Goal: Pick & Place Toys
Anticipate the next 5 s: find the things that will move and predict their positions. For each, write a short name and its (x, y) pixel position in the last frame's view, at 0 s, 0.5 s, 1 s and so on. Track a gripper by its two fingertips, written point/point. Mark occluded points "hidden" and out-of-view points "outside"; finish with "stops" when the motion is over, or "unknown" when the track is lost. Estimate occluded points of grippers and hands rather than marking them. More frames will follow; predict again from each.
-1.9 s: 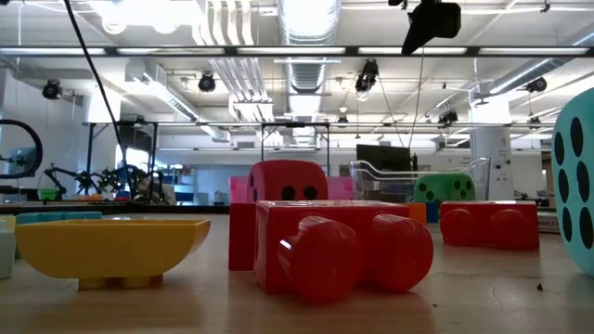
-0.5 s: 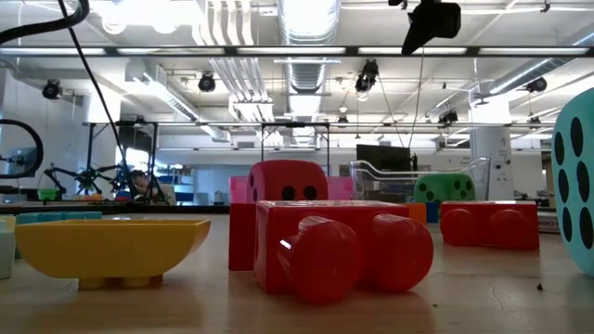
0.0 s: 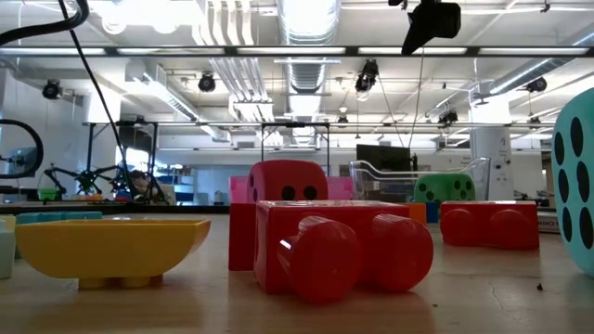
robot's left gripper: outside outside outside outside outside outside outside outside outside (101, 148)/(113, 137) (91, 173)/(116, 158)

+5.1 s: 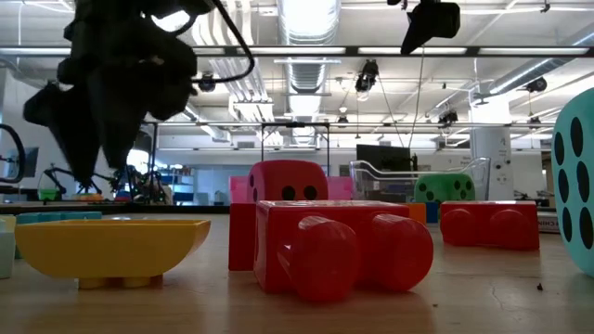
small teal block: (76, 230) (76, 230) (76, 230) (74, 230) (65, 230) (58, 227) (109, 213) (186, 157) (228, 140) (253, 147) (270, 163)
small teal block: (39, 232) (39, 232) (39, 232) (39, 232) (36, 232) (27, 234) stops
robot's left gripper: (77, 183)/(108, 170) (66, 210)/(103, 200) (49, 212)/(88, 205) (29, 231)/(69, 226) (53, 240)/(88, 238) (65, 238)/(91, 235) (120, 229)/(142, 225) (192, 157)/(212, 149) (228, 142)/(242, 135) (253, 150)/(264, 144) (271, 163)/(281, 158)
robot's right gripper: (391, 5)/(403, 52) (391, 5)/(403, 52) (391, 5)/(402, 52) (391, 5)/(402, 52) (388, 4)/(400, 51) (386, 2)/(398, 50) (386, 2)/(398, 50) (386, 2)/(398, 50) (386, 2)/(398, 50) (386, 2)/(398, 50) outside/(379, 36)

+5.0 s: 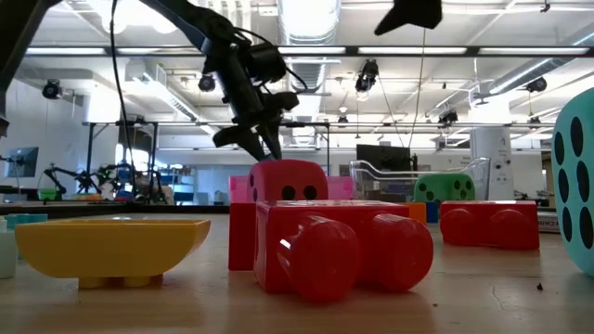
robot's left gripper: (269, 164)/(279, 159) (274, 162)/(284, 156) (280, 178)/(289, 173) (278, 192)/(287, 188) (278, 195)/(288, 191) (277, 196)/(289, 190) (274, 196)/(298, 185) (269, 153)/(293, 136) (237, 76)/(263, 43) (189, 58)/(210, 29) (141, 60)/(147, 25)
robot's right gripper: outside/(375, 36) (401, 0)/(424, 38) (403, 15)/(431, 50) (403, 11)/(430, 48) (403, 11)/(430, 48) (406, 4)/(432, 44) (404, 3)/(429, 43) (398, 3)/(421, 42) (394, 27)/(417, 62) (377, 56)/(414, 89) (291, 73)/(335, 103)

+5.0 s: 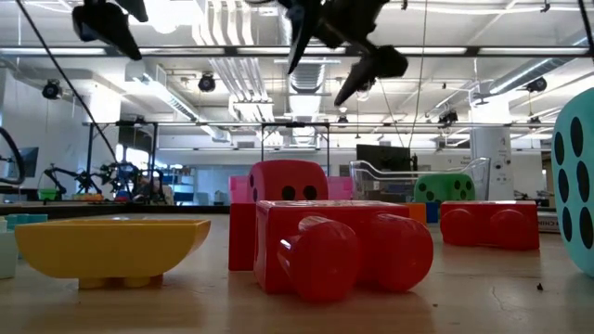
red foam die: (288, 195) (288, 195) (288, 195) (281, 195) (275, 194) (270, 185) (273, 140) (303, 93) (332, 92) (356, 96) (379, 109)
robot's left gripper: (139, 59)/(144, 22) (132, 51)/(133, 5) (131, 51)/(131, 4) (130, 50)/(130, 3) (127, 49)/(127, 0) (127, 49)/outside (127, 49)/outside (127, 49)/outside (128, 48)/outside (124, 46)/outside (123, 46)/outside
robot's right gripper: (289, 77)/(333, 106) (281, 134)/(330, 156) (272, 148)/(320, 170) (261, 167)/(309, 196) (269, 184)/(298, 204) (271, 182)/(289, 195) (283, 120)/(296, 133) (311, 72)/(322, 85) (339, 71)/(349, 81) (360, 77)/(370, 84) (383, 91)/(391, 94)

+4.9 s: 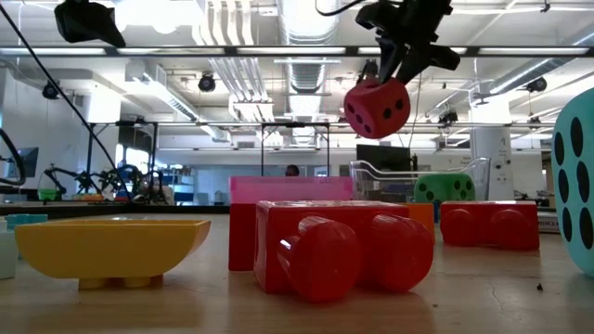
red foam die: (377, 108) (390, 116) (388, 148) (384, 155) (384, 166) (386, 177) (394, 189) stops
robot's right gripper: (380, 89)/(388, 93) (391, 101)/(398, 103) (386, 134)/(393, 134) (382, 143)/(387, 142) (381, 155)/(385, 152) (384, 166)/(388, 163) (392, 177)/(396, 175) (393, 180)/(396, 177) (386, 181)/(400, 173) (380, 168)/(398, 162) (377, 149)/(392, 149)

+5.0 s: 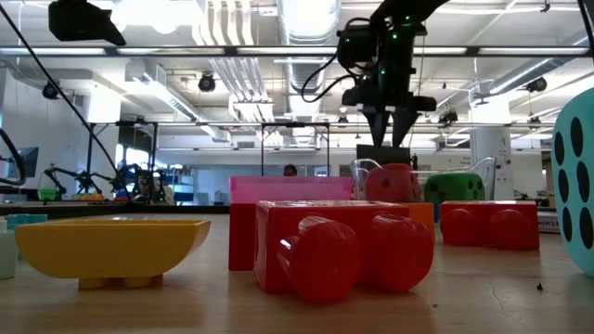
robot's left gripper: (123, 45)/outside (123, 45)/outside (123, 45)/outside (123, 45)/outside (125, 45)/outside (129, 46)/outside (132, 45)/outside (128, 43)/outside (122, 33)/outside (115, 31)/outside (115, 31)/outside
robot's right gripper: (377, 149)/(392, 149) (395, 157)/(395, 157) (405, 169)/(405, 169) (387, 144)/(387, 144) (416, 113)/(416, 113) (470, 79)/(473, 80) (481, 83)/(531, 81) (485, 131)/(562, 123) (503, 173)/(587, 167) (522, 203)/outside (535, 220)/outside

